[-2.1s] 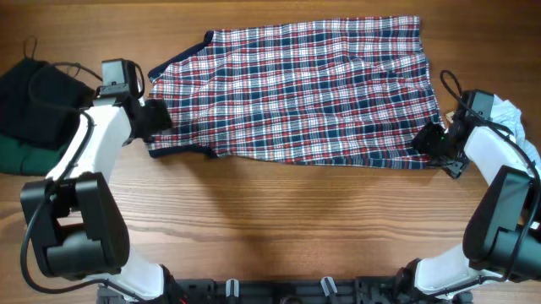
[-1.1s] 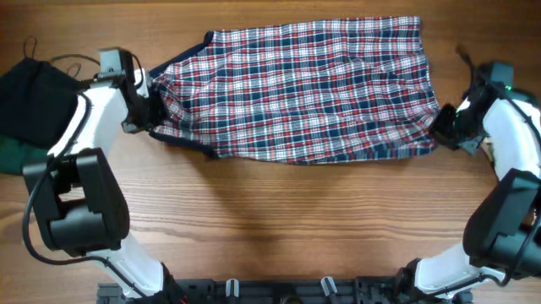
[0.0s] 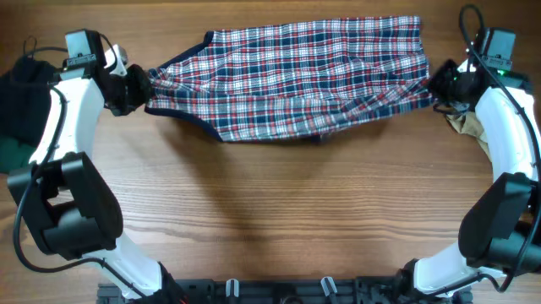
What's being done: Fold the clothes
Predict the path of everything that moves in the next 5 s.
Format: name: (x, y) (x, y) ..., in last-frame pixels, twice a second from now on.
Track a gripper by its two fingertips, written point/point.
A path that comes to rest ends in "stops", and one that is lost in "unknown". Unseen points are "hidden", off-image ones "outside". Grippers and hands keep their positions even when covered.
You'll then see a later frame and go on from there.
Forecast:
robot's left gripper: (153, 94)/(153, 94) (152, 87)/(152, 87) (159, 80)/(159, 80) (135, 98)/(164, 79) (184, 100)/(225, 92) (216, 120)/(245, 141) (219, 116)/(244, 136) (231, 125)/(232, 126) (228, 106)/(229, 107) (226, 84)/(227, 84) (228, 88)/(229, 88)
robot's right gripper: (436, 87)/(436, 87) (428, 75)/(429, 76) (416, 61)/(424, 69) (392, 50)/(421, 63) (400, 62)/(436, 67) (397, 73)/(433, 80) (397, 73)/(434, 80) (397, 74)/(433, 81) (397, 74)/(433, 81) (400, 73)/(436, 79) (401, 70)/(438, 77)

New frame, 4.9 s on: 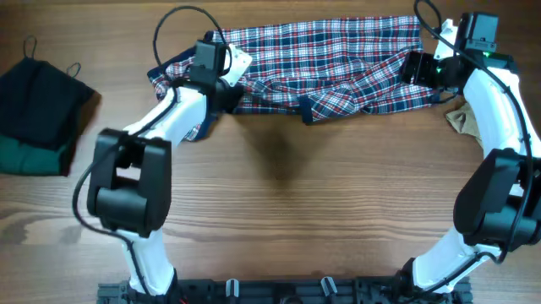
plaid sleeveless dress: (291, 72) (291, 72) (291, 72) (291, 72) (291, 73) (291, 90) (291, 108) stops
robot's left gripper: (231, 87)/(232, 87) (215, 82)/(227, 87) (213, 89)/(231, 95) (208, 84)/(228, 88) (191, 88)/(206, 90) (189, 122)/(191, 122) (156, 123)/(172, 122) (213, 108)/(232, 121) (226, 127)/(241, 141) (225, 119)/(226, 120) (219, 98)/(226, 103)
robot's right gripper: (401, 71)/(438, 78) (390, 85)/(415, 80) (354, 92)/(378, 76) (359, 86)/(387, 80) (356, 94)/(384, 89) (362, 117)/(391, 116) (364, 130)/(396, 135) (364, 124)/(400, 130) stops

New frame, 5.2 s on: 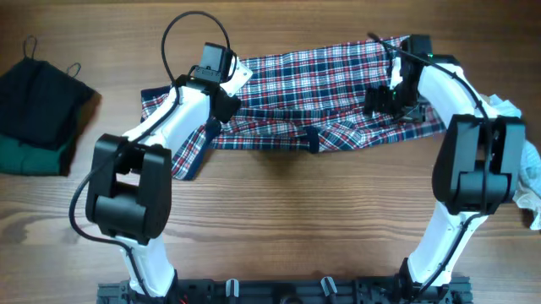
plaid sleeveless dress: (292, 102) (292, 102) (292, 102) (292, 107) (292, 113) stops
robot's left gripper: (219, 98)/(226, 104) (209, 93)/(223, 99) (198, 119)/(203, 118) (176, 125)/(181, 124) (163, 107)/(170, 106) (170, 98)/(179, 95) (167, 102)/(181, 97) stops
robot's right gripper: (365, 111)/(399, 117) (376, 87)/(415, 89) (408, 90)/(408, 90) (404, 121)/(404, 121) (411, 116)/(412, 116) (325, 89)/(330, 79) (297, 124)/(298, 116) (307, 136)/(308, 128) (312, 131)/(312, 131) (307, 112)/(307, 112) (303, 112)/(304, 109)

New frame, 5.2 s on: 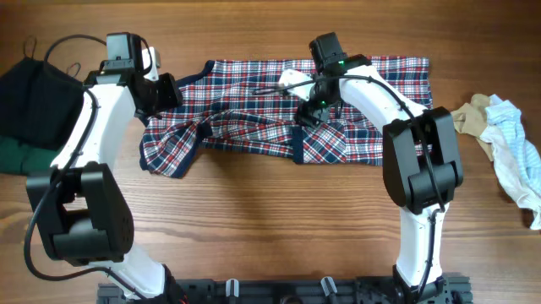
robot's left gripper: (164, 101)/(181, 96) (209, 95)/(229, 99) (230, 115)/(241, 128) (236, 129)/(243, 138) (238, 118)/(238, 118) (231, 84)/(247, 107) (230, 121)/(235, 125) (243, 132)/(244, 134) (214, 103)/(217, 104) (209, 103)/(212, 104) (190, 90)/(198, 91)
robot's right gripper: (297, 120)/(308, 94) (371, 91)/(374, 90) (372, 133)/(373, 133) (370, 130)/(374, 129) (370, 127)/(374, 127) (370, 126)/(373, 126) (368, 122)/(374, 122) (368, 122)/(374, 121) (369, 122)/(375, 122) (396, 131)/(405, 131) (443, 130)/(452, 132)

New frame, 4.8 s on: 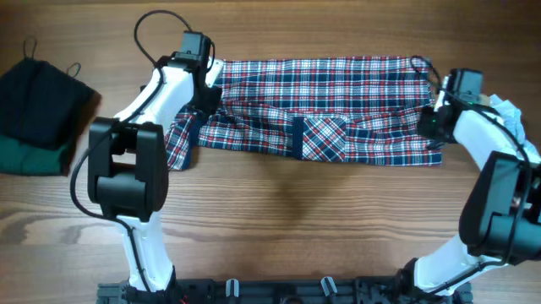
robot's left gripper: (201, 102)/(205, 104) (162, 98)/(182, 95) (173, 173)/(198, 172) (168, 166)/(178, 166) (170, 132)/(175, 133) (168, 162)/(198, 175) (154, 182)/(180, 159) (150, 189)/(162, 165) (157, 178)/(167, 158) (162, 167)/(162, 167) (145, 136)/(147, 133)
robot's right gripper: (430, 127)/(439, 129) (419, 123)/(431, 126) (391, 115)/(418, 122) stops

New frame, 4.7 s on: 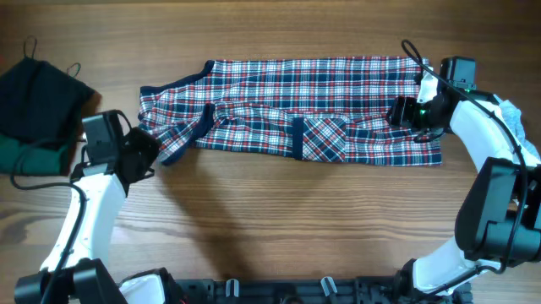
robot's left gripper: (152, 147)/(153, 146) (149, 130)/(149, 130) (145, 118)/(145, 118) (145, 119)/(145, 116) (142, 99)/(140, 88) (125, 112)/(132, 88) (128, 128)/(128, 128) (145, 140)/(145, 140) (146, 97)/(149, 96) (170, 125)/(172, 126) (155, 132)/(166, 143)

